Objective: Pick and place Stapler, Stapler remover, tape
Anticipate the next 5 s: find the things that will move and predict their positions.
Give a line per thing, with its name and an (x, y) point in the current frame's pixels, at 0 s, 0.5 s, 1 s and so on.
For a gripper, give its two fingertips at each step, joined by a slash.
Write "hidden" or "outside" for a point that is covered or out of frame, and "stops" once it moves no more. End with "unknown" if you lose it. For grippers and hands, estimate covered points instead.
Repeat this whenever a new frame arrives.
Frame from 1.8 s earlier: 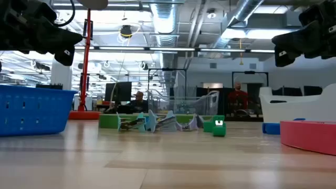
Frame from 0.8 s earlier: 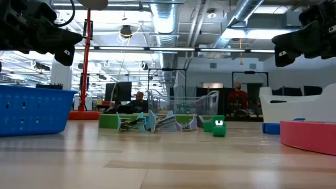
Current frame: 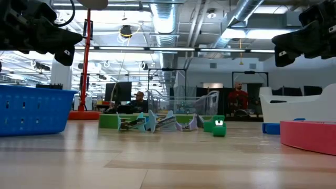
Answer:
robot's right gripper: (272, 41)/(272, 41) (272, 41)/(272, 41) (272, 41)/(272, 41) (272, 41)/(272, 41) (272, 41)/(272, 41) (270, 42)/(270, 42) (275, 6)/(275, 6) outside outside outside outside

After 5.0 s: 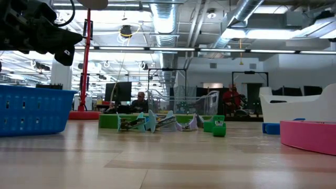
robot's right gripper: outside outside outside outside outside (205, 4)/(205, 4) (203, 37)/(203, 37) (201, 63)/(201, 63) (191, 64)/(191, 64) (187, 77)/(187, 82) (186, 91)/(187, 96)

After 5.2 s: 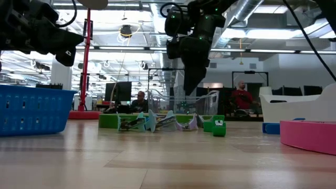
green tape roll: (194, 120) (194, 120) (194, 120) (194, 120) (194, 120) (194, 120) (195, 118) (195, 113) (191, 90) (187, 71) (189, 70)
robot's right gripper: (185, 91)/(187, 96) (179, 96)/(182, 99) (182, 111)/(185, 112) (181, 114)/(186, 115) (184, 126)/(190, 125) (187, 126)/(190, 126) (188, 126)/(190, 126) (189, 118)/(190, 118) (183, 96)/(185, 98) (180, 61)/(181, 64) (177, 55)/(178, 58)

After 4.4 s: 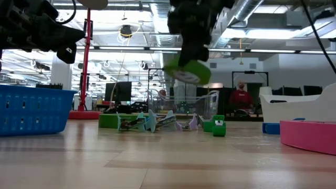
green tape roll: (187, 71) (189, 70) (191, 69) (191, 72) (190, 84) (195, 87) (194, 97) (182, 110) (173, 114) stops
robot's right gripper: (180, 66)/(181, 69) (177, 53)/(178, 56) (180, 63)/(182, 65) (182, 72)/(184, 74) (180, 84)/(182, 85) (187, 88)/(189, 89) (188, 89)/(191, 90) (185, 88)/(192, 90) (181, 71)/(185, 75) (175, 55)/(176, 62) (193, 54)/(191, 63)

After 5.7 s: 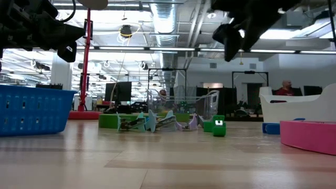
pink tape roll: (323, 137) (323, 137) (323, 137) (323, 137) (323, 137) (327, 136) (271, 69) (220, 45) (187, 59) (189, 81) (196, 99)
robot's right gripper: (244, 52)/(228, 61) (290, 49)/(255, 59) (321, 94)/(273, 96) (328, 135)/(277, 129) (319, 140)/(283, 134) (309, 137)/(293, 134) (246, 72)/(237, 73) (198, 55)/(197, 57) (189, 64)/(190, 65) (193, 82)/(195, 82) (199, 96)/(201, 96)

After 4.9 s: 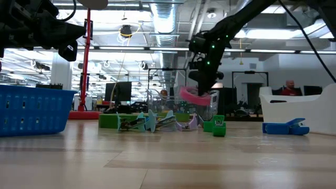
pink tape roll: (195, 96) (197, 110) stops
robot's right gripper: (199, 96)/(201, 96) (198, 97)/(203, 95) (199, 78)/(204, 77) (208, 69)/(208, 70) (221, 75)/(211, 76) (214, 71)/(212, 75) (208, 81)/(207, 84) (211, 94)/(215, 97) (208, 97)/(214, 102) (202, 84)/(203, 93) (216, 91)/(212, 97)

